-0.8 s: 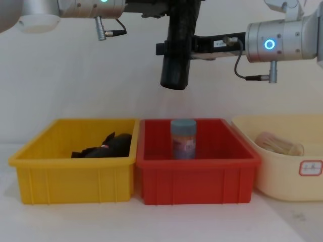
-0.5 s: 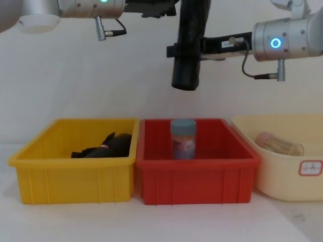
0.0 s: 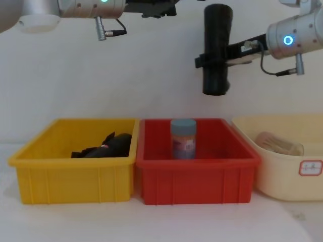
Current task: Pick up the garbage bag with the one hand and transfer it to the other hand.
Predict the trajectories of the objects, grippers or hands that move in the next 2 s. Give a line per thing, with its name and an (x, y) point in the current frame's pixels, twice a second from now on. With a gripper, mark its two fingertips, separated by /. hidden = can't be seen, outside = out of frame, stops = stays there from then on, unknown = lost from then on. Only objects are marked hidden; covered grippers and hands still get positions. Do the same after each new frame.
black garbage bag roll: (217, 49) (253, 56) (287, 50) (299, 50) (298, 101)
right gripper: (197, 63)/(204, 58) (236, 69)/(242, 65) (270, 60)/(279, 56) (283, 60)/(292, 56) (286, 69)/(310, 67)

